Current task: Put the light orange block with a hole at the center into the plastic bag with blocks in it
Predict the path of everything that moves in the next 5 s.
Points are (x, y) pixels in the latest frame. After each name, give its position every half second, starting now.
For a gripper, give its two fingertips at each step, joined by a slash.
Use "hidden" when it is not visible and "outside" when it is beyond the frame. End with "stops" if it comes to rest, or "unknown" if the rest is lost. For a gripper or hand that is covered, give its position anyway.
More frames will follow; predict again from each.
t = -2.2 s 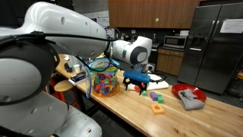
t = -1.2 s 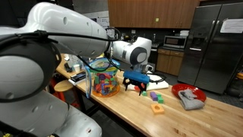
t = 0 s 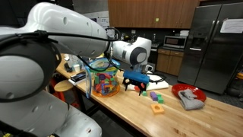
gripper: (139, 95)/(127, 91) (139, 95)/(126, 91) (138, 95)/(126, 91) (138, 95)/(126, 91) (138, 95)/(126, 91) (138, 95)/(126, 91) (138, 95)/(126, 91) (138, 95)/(126, 91) (144, 98)/(132, 93) (156, 96)/(144, 92) (158, 95)/(146, 91)

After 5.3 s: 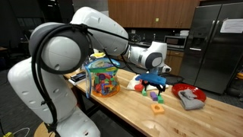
gripper: (158, 95)/(146, 91) (158, 96)/(146, 92) (159, 101)/(147, 97) (160, 105)/(149, 102) (159, 104)/(147, 101) (157, 105)/(146, 102) (157, 105)/(146, 102) (158, 107)/(147, 103) (157, 106)/(150, 103) (156, 105)/(153, 104) (156, 105)/(153, 104)

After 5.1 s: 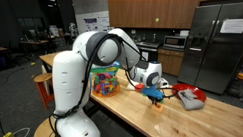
light orange block with a hole: (158, 107) (160, 104) (161, 95) (160, 85) (158, 80) (154, 74) (150, 67) (144, 63) (135, 59) (128, 58) (121, 57)
gripper: (156, 105)/(154, 104) (158, 103)/(155, 102) (159, 93)/(157, 93) (157, 84)/(154, 84) (155, 79)/(152, 79) (156, 75)/(154, 75) (150, 67)/(147, 68) (142, 61)/(140, 62) (134, 59)/(132, 60) (125, 58)/(123, 59) (119, 57)/(117, 58)

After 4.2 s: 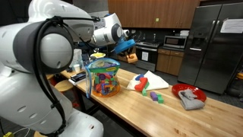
light orange block with a hole: (132, 58) (125, 58) (119, 57) (114, 57) hidden hidden hidden hidden hidden hidden hidden
gripper: (130, 58)/(128, 59) (123, 58)/(121, 59) (117, 57)/(115, 58) (110, 58)/(109, 59) (105, 59)/(104, 60) (105, 60)/(102, 62) (108, 58)/(101, 63) (114, 55)/(106, 61) (125, 55)/(116, 59) (138, 58)/(128, 61) (150, 66)/(139, 67)

